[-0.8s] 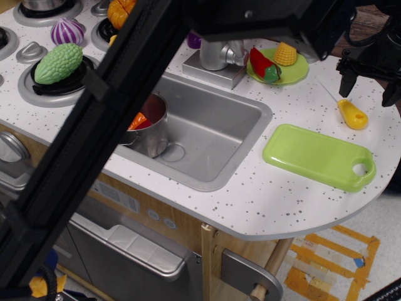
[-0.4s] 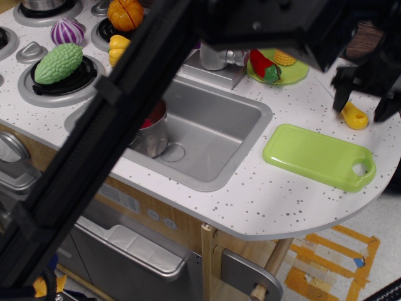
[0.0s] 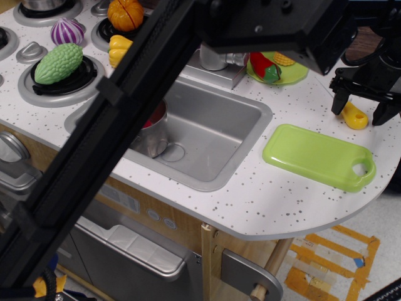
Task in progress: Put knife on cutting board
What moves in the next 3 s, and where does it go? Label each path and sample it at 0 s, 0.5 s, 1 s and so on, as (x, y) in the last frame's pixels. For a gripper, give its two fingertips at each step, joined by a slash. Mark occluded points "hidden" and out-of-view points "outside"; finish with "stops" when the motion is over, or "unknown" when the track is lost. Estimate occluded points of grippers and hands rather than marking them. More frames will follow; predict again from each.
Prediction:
toy knife with yellow handle: (344, 105) (348, 104) (345, 107) (337, 112) (329, 121) (319, 136) (312, 145)
black robot gripper: (336, 114)/(376, 125) (337, 115)/(368, 120) (331, 117)/(355, 119) (322, 121)/(346, 124) (313, 129)/(338, 133) (304, 145)/(330, 148) (301, 148)/(335, 153)

